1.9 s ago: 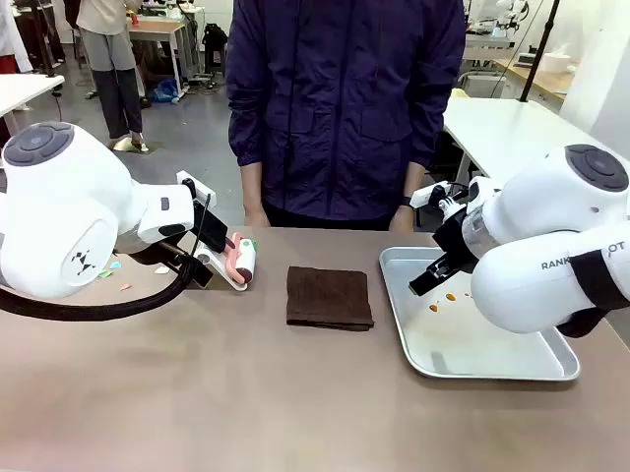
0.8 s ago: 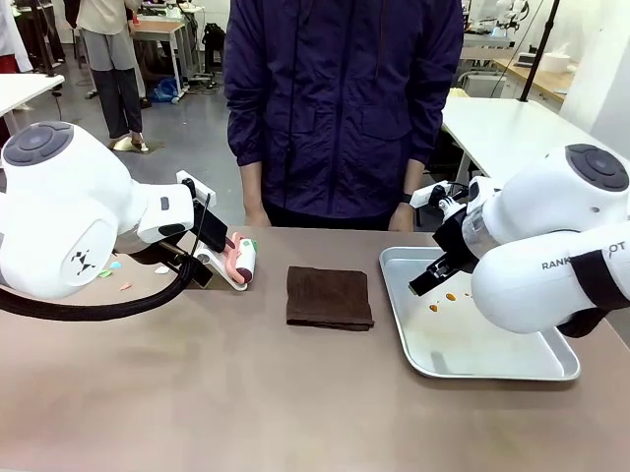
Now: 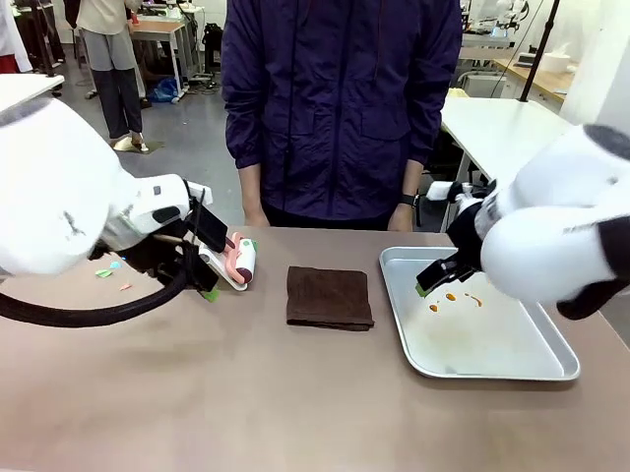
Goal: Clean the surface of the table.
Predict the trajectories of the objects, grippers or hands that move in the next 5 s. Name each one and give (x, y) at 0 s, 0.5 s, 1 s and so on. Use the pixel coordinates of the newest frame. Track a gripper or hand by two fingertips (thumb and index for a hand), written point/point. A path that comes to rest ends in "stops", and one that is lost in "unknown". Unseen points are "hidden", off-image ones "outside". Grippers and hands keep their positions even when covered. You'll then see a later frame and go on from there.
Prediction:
robot's left gripper: (214, 297)/(176, 285) (155, 250)/(119, 256) (5, 226)/outside (4, 223)/(4, 260) (29, 215)/(30, 255) (25, 214)/(25, 255) (40, 199)/(36, 238) (151, 186)/(125, 213) (167, 211)/(136, 233) (166, 212)/(136, 233) (190, 196)/(159, 220)
robot's right gripper: (456, 278)/(418, 290) (489, 267)/(457, 252) (598, 264)/(587, 226) outside (628, 299)/outside outside (612, 279)/(610, 236) (473, 246)/(449, 212) (380, 305)/(342, 283) (376, 309)/(339, 288) (361, 289)/(323, 274)

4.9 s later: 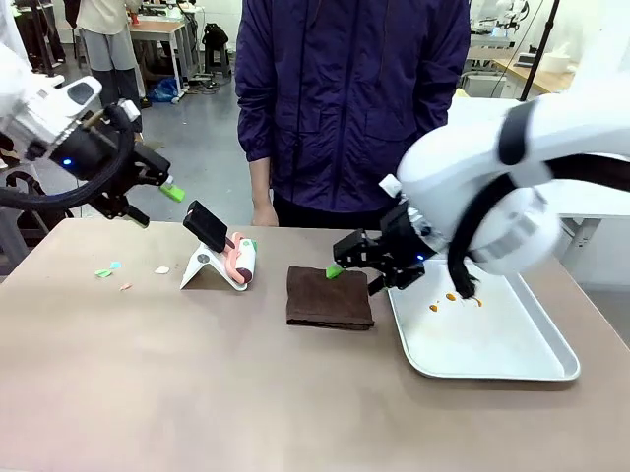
pink lint roller with black handle: (224, 246) (224, 246) (224, 246) (224, 246) (224, 246) (224, 246) (224, 246) (219, 230) (213, 215) (208, 200) (118, 220)
brown cloth: (329, 298) (329, 298) (329, 298) (329, 298) (329, 298) (328, 298) (328, 298) (330, 289) (332, 280) (335, 271) (419, 276)
robot's left gripper: (184, 200)/(153, 223) (198, 197)/(168, 222) (211, 206)/(182, 230) (215, 207)/(186, 231) (210, 221)/(202, 227) (209, 222)/(208, 222) (210, 221)/(203, 226) (210, 219)/(203, 224) (216, 204)/(210, 210) (178, 179)/(175, 188) (78, 192)/(80, 202)
robot's right gripper: (366, 292)/(328, 274) (356, 283)/(317, 271) (372, 288)/(331, 282) (367, 296)/(327, 289) (359, 299)/(333, 294) (352, 297)/(338, 295) (346, 296)/(342, 295) (345, 296)/(341, 295) (342, 283)/(339, 282) (335, 246)/(333, 243) (414, 264)/(413, 260)

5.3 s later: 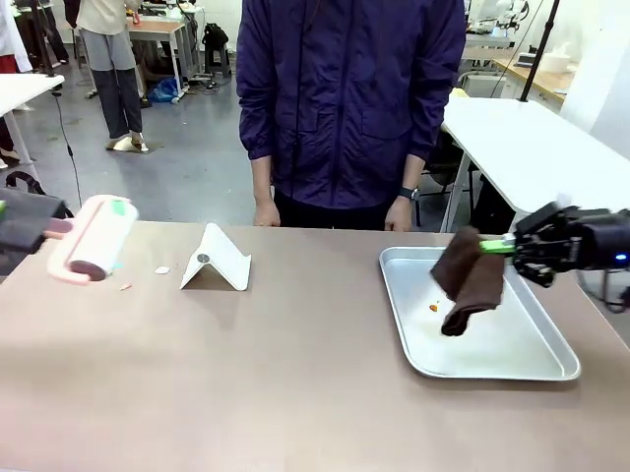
pink lint roller with black handle: (65, 232) (8, 239) (2, 228) (2, 229) (3, 230) (3, 232) (5, 237) (6, 242) (18, 249) (33, 257) (49, 260)
brown cloth: (470, 278) (554, 265) (585, 271) stops
hand on the left: (278, 223)/(271, 230) (278, 222)/(271, 229) (278, 222)/(271, 229) (251, 215)/(237, 218) (225, 208)/(203, 207) (208, 203)/(180, 200) (204, 201)/(171, 198) (201, 199)/(162, 197) (199, 201)/(160, 200) (199, 203)/(160, 204) (208, 204)/(178, 206)
hand on the right: (387, 228)/(395, 234) (384, 228)/(392, 233) (383, 228)/(391, 233) (382, 228)/(390, 233) (381, 228)/(389, 233) (380, 228)/(388, 233) (380, 228)/(388, 233) (381, 228)/(389, 233) (380, 228)/(388, 233) (379, 228)/(387, 234) (374, 228)/(382, 234)
robot's left gripper: (5, 209)/(12, 220) outside outside outside outside outside outside outside outside outside outside
robot's right gripper: (475, 255)/(475, 251) (567, 245)/(569, 240) (605, 252)/(606, 248) stops

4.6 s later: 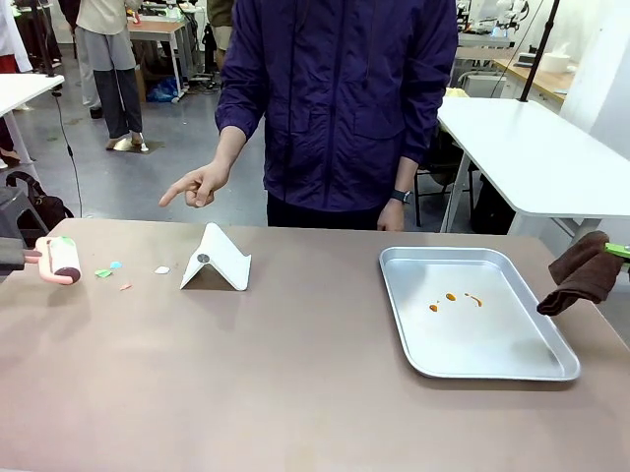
pink lint roller with black handle: (35, 259) (52, 260) (68, 262) (86, 262) (109, 257) (131, 252) (130, 241) (88, 221) (28, 212) (2, 228) (2, 238)
green paper scrap: (103, 273) hidden hidden hidden hidden hidden hidden (132, 213) (61, 197) (4, 228) (4, 239)
blue paper scrap: (115, 265) hidden hidden hidden hidden hidden hidden (128, 207) (58, 190) (2, 216) (2, 227)
hand on the left: (199, 204)/(160, 205) (210, 204)/(183, 206) (222, 204)/(205, 208) (231, 206)/(224, 211) (232, 214)/(224, 220) (233, 222)/(225, 229) (235, 226)/(227, 233) (242, 224)/(234, 232) (256, 224)/(247, 232) (272, 223)/(265, 230) (274, 223)/(267, 230)
hand on the right: (379, 228)/(387, 234) (372, 228)/(381, 234) (366, 228)/(374, 235) (361, 228)/(370, 235) (365, 228)/(374, 235) (370, 228)/(378, 235) (370, 228)/(378, 235) (367, 228)/(375, 235) (375, 228)/(383, 234) (381, 228)/(389, 234) (384, 228)/(392, 234)
robot's left gripper: outside outside (18, 259)/(14, 267) (55, 253)/(50, 261) (82, 247)/(77, 255) (113, 240)/(107, 248) (114, 237)/(109, 245) (53, 207)/(50, 217) outside outside outside

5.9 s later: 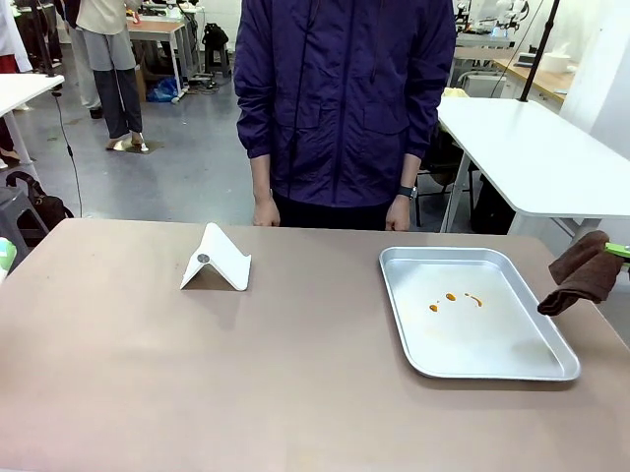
brown cloth: (583, 272) (574, 269) (534, 260) (517, 275) (500, 291) (483, 302) (460, 311) (452, 320) (462, 315) (472, 305) (470, 294)
hand on the left: (278, 222)/(271, 229) (278, 222)/(271, 229) (276, 222)/(270, 229) (271, 223)/(264, 228) (265, 223)/(258, 228) (264, 223)/(256, 227) (269, 223)/(262, 228) stops
hand on the right: (388, 228)/(396, 234) (387, 228)/(395, 234) (388, 228)/(396, 234) (394, 229)/(402, 233) (400, 229)/(408, 232) (405, 229)/(413, 232) (411, 229)/(418, 232) stops
robot's right gripper: (602, 254)/(604, 250) (595, 253)/(596, 248) (537, 238)/(537, 235) (528, 261)/(525, 259) (501, 289)/(499, 287) (465, 293)/(463, 291) (438, 304)/(437, 302) (433, 323)/(431, 321) (444, 317)/(442, 316) (456, 296)/(454, 294) (459, 287)/(457, 284)

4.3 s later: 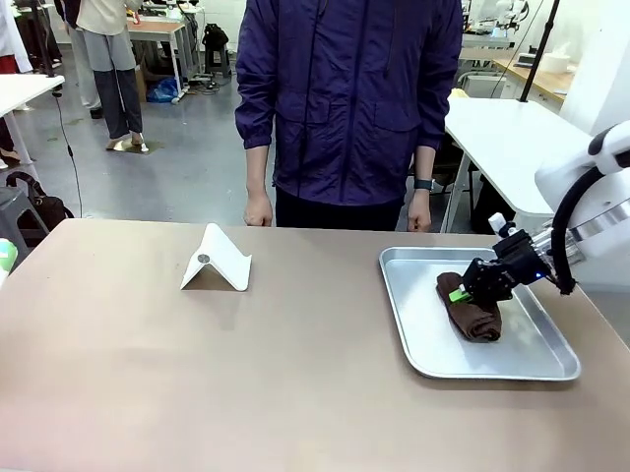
brown cloth: (470, 308) (476, 301) (460, 284) (455, 266) (527, 253) (578, 260) (585, 264) (583, 265) (581, 266) (581, 266) (570, 261)
green paper scrap: (5, 261) (5, 261) (5, 261) (5, 261) (5, 261) (5, 261) (5, 261) (5, 261) (5, 261) (5, 261) (15, 245)
blue paper scrap: (3, 247) (3, 247) (3, 247) (3, 247) (3, 247) (3, 247) (3, 247) (3, 247) (3, 247) (3, 247) (9, 232)
robot's right gripper: (452, 303)/(450, 302) (459, 291)/(457, 289) (454, 273)/(452, 270) (458, 243)/(458, 240) (535, 223)/(537, 218) (591, 232)/(593, 227) (595, 241)/(597, 237) (595, 241)/(597, 237) (595, 241)/(597, 237) (595, 241)/(597, 237) (583, 237)/(585, 232)

